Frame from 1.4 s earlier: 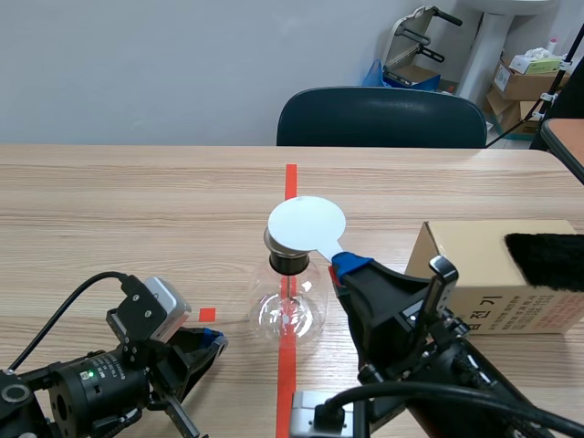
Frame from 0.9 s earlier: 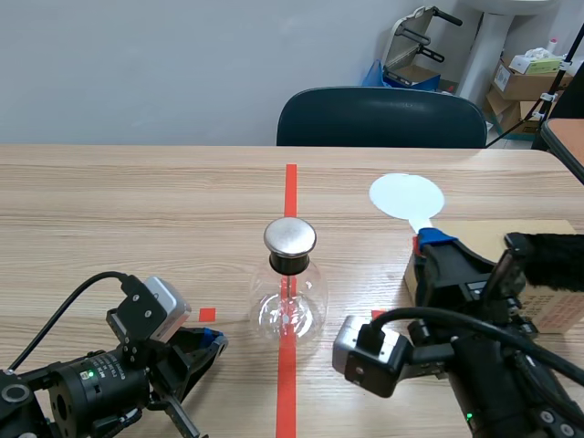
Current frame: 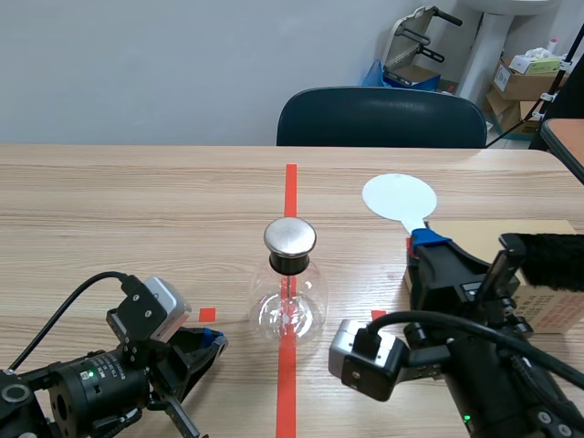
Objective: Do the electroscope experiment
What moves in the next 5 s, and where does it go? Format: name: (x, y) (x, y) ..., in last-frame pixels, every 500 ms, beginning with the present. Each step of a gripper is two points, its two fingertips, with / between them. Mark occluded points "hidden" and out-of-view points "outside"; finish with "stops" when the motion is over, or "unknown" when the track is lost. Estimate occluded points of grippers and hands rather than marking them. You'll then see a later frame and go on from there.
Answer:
white paddle with red handle: (405, 207) (367, 220) (329, 233) (312, 237) (375, 214) (422, 207) (450, 203) (450, 203) (450, 203) (458, 214) (471, 230)
robot's left gripper: (225, 342)/(225, 342) (225, 342)/(225, 342) (225, 342)/(225, 342) (225, 342)/(225, 342) (225, 342)/(225, 342) (225, 342)/(225, 342) (225, 342)/(225, 342) (225, 342)/(225, 342) (225, 342)/(225, 342) (225, 342)/(225, 342) (199, 324)/(204, 329)
robot's right gripper: (416, 247)/(416, 246) (338, 275)/(338, 274) (327, 281)/(327, 280) (328, 280)/(328, 279) (404, 249)/(405, 248) (454, 243)/(455, 241) (456, 243)/(457, 241) (456, 243)/(457, 241) (456, 243)/(457, 241) (456, 243)/(457, 241) (449, 241)/(450, 239)

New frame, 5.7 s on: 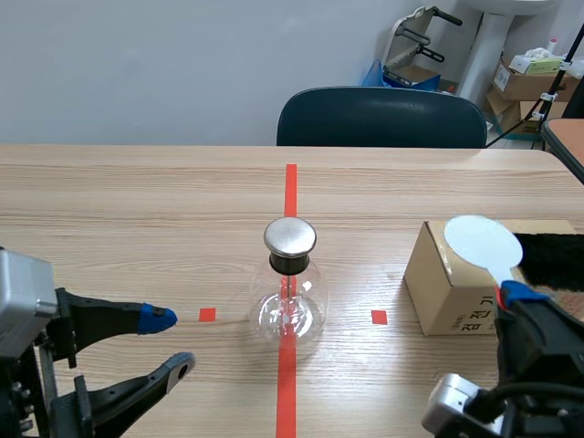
white paddle with red handle: (489, 254) (488, 265) (491, 270) (495, 273) stops
robot's left gripper: (176, 325)/(191, 357) (148, 305)/(163, 353) (136, 323)/(141, 386) (133, 329)/(135, 394) stops
robot's right gripper: (505, 300)/(506, 299) (495, 306)/(496, 305) (503, 310)/(503, 309) (506, 309)/(508, 307) (485, 335)/(535, 275) stops

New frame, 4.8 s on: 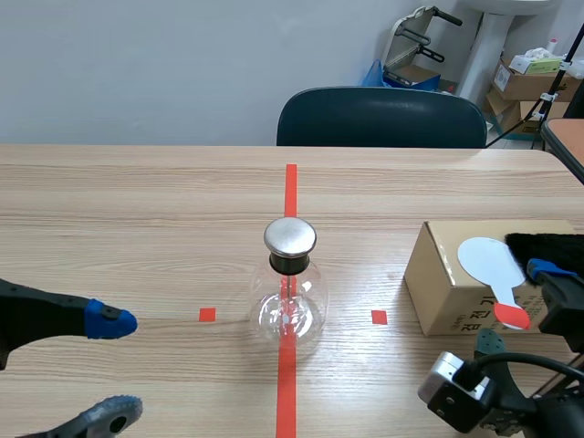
robot's left gripper: (133, 333)/(137, 398) (133, 332)/(137, 396) (134, 332)/(138, 396) (143, 312)/(160, 361) (138, 239)/(168, 267) (109, 224)/(146, 252) (73, 215)/(111, 242) (74, 232)/(111, 262) stops
robot's right gripper: (485, 335)/(535, 275) (485, 335)/(535, 275) (493, 334)/(547, 274) (500, 383)/(569, 319) (494, 315)/outside (399, 273)/(493, 197) (379, 218)/(469, 152) (412, 221)/(502, 156) (470, 267)/(554, 199) (472, 310)/(545, 237) (472, 310)/(545, 237)

